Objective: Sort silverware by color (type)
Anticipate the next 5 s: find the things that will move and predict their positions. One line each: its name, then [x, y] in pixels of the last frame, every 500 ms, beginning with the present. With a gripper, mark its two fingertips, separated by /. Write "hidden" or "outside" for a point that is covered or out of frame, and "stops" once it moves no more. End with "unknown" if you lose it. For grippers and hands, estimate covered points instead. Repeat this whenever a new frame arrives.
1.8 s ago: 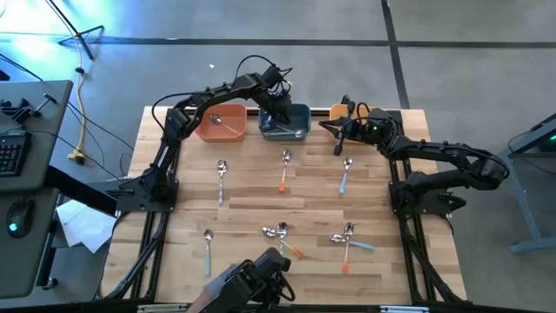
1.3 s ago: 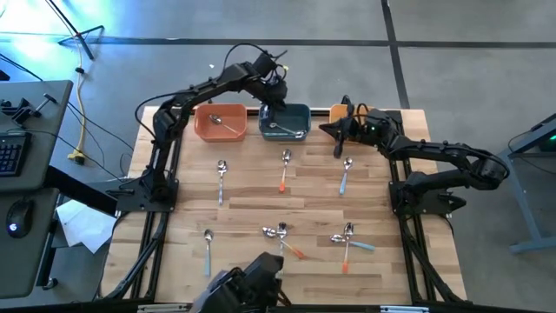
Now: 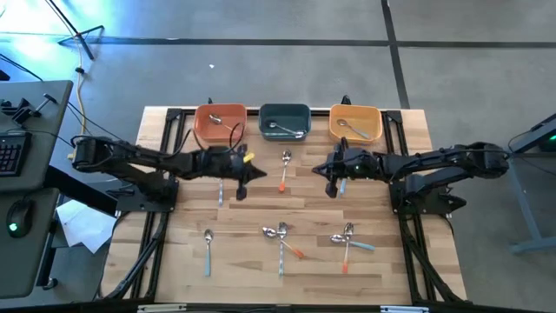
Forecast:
light blue-handled spoon: [352, 243] [352, 243] [352, 243] [352, 243] [353, 242] [356, 241] [356, 240] [349, 236] [351, 187] [354, 134] [353, 120]
orange-handled spoon: [347, 247] [347, 247] [347, 247] [347, 247] [347, 247] [347, 247] [347, 247] [335, 246] stops
robot's left gripper: [266, 175]/[266, 175] [261, 190]/[261, 190] [258, 199]/[258, 199] [257, 201]/[257, 201] [258, 196]/[258, 196] [258, 196]/[258, 196] [258, 196]/[258, 196] [257, 196]/[257, 196] [257, 196]/[257, 197] [257, 196]/[257, 196] [258, 190]/[258, 190]
robot's right gripper: [312, 170]/[312, 170] [315, 180]/[316, 178] [321, 210]/[325, 203] [342, 242]/[345, 233] [339, 243]/[341, 232] [340, 244]/[341, 233] [339, 239]/[340, 233] [332, 237]/[333, 231] [338, 203]/[338, 196] [339, 135]/[340, 130] [338, 119]/[340, 114]

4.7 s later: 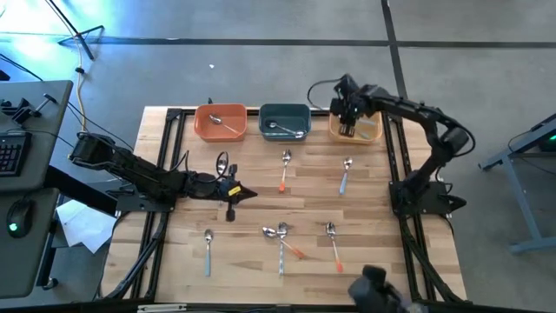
orange-handled spoon: [282, 242] [282, 242] [282, 242] [282, 242] [282, 242] [282, 242] [282, 242] [282, 242] [278, 241] [271, 234] [266, 222]
robot's left gripper: [258, 194]/[258, 194] [258, 191]/[258, 191] [258, 191]/[258, 191] [264, 210]/[264, 210] [279, 234]/[276, 240] [281, 230]/[278, 238] [281, 232]/[278, 240] [280, 235]/[278, 240] [275, 239]/[275, 240] [273, 238]/[271, 242] [265, 233]/[265, 234]
robot's right gripper: [342, 120]/[344, 115] [339, 121]/[340, 116] [335, 121]/[338, 113] [310, 150]/[311, 149] [311, 150]/[312, 149] stops

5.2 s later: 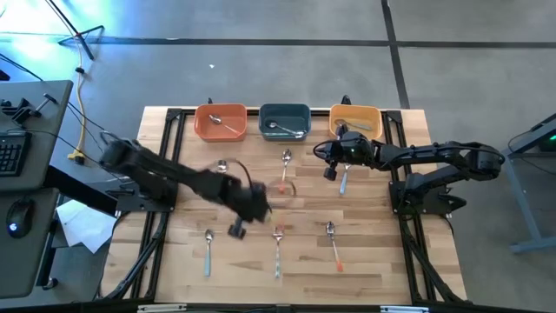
orange-handled spoon: [264, 217] [243, 169] [222, 121] [222, 124] [223, 127] stops
robot's left gripper: [259, 215]/[259, 215] [240, 151]/[240, 151] [220, 113]/[220, 113] [219, 120]/[219, 120] [220, 124]/[220, 125] [222, 117]/[221, 121] [225, 123]/[225, 123] [225, 136]/[225, 136] [231, 146]/[231, 146] [250, 173]/[250, 173] [251, 179]/[251, 179]

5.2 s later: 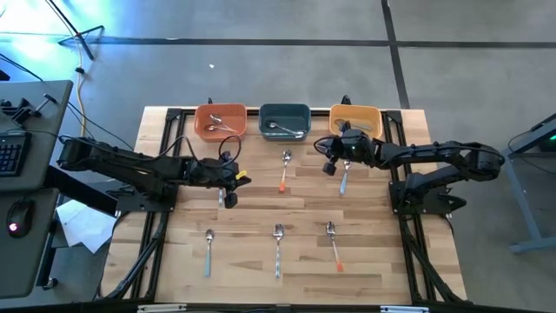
robot's left gripper: [251, 180]/[251, 180] [251, 180]/[251, 180] [251, 178]/[251, 178] [251, 178]/[251, 178] [248, 176]/[249, 177] [243, 178]/[243, 180] [237, 177]/[238, 179] [235, 174]/[238, 178] [238, 173]/[242, 176] [233, 171]/[239, 176] [226, 170]/[233, 175]
robot's right gripper: [317, 146]/[317, 145] [314, 143]/[315, 142] [309, 150]/[309, 149] [308, 155]/[308, 155] stops

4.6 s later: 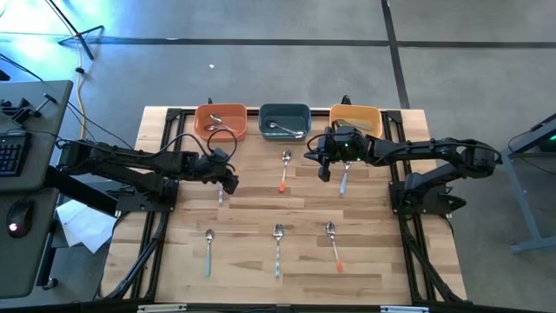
robot's left gripper: [231, 171]/[237, 176] [224, 171]/[232, 177] [223, 175]/[231, 181] [231, 171]/[237, 178] [245, 176]/[248, 180] [251, 182]/[252, 183] [256, 182]/[259, 188] [277, 180]/[279, 185] [273, 183]/[274, 184] [269, 184]/[270, 185] [264, 185]/[265, 187]

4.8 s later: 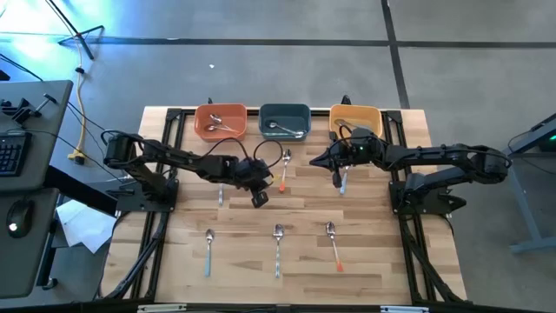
robot's left gripper: [267, 184]/[267, 185] [262, 188]/[262, 189] [259, 187]/[259, 188] [242, 187]/[243, 188] [229, 188]/[233, 193] [253, 193]/[258, 199] [277, 198]/[279, 204] [293, 179]/[293, 180] [278, 160]/[278, 160] [266, 152]/[266, 152] [264, 148]/[264, 148]
robot's right gripper: [310, 163]/[310, 163] [309, 162]/[309, 162] [309, 161]/[309, 161] [308, 160]/[308, 160] [308, 160]/[308, 160] [305, 169]/[305, 169] [327, 177]/[327, 177] [344, 164]/[344, 164] [347, 156]/[347, 156] [353, 157]/[354, 157] [347, 169]/[354, 169]

